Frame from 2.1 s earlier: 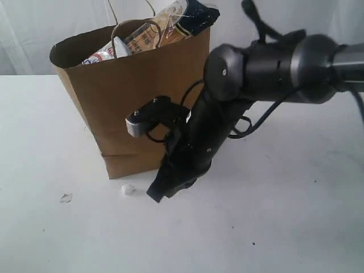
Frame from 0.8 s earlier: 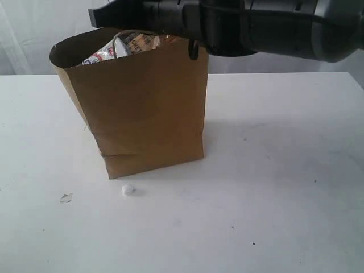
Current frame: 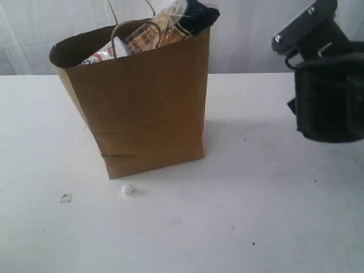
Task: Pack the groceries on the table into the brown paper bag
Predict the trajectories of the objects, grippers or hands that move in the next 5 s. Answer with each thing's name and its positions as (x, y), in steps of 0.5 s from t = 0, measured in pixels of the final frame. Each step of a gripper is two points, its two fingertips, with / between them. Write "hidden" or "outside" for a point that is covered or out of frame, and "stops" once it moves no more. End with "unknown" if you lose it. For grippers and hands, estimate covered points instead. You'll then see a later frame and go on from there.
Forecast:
robot's right gripper: (355, 67)/(356, 67) (272, 6)/(272, 6) (190, 97)/(190, 97) (311, 86)/(311, 86) (230, 168)/(230, 168) (130, 159)/(134, 157) (115, 183)/(133, 175) (123, 192)/(132, 188) (124, 194)/(126, 193) outside outside

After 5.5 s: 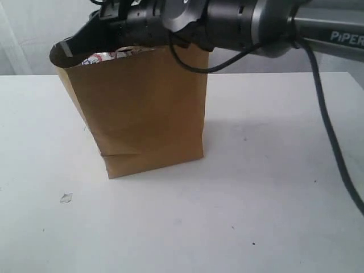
robot's right gripper: (90, 34)/(92, 33) (94, 41)/(96, 40) (85, 12)/(100, 7) (172, 14)/(173, 14) outside outside outside outside outside outside outside

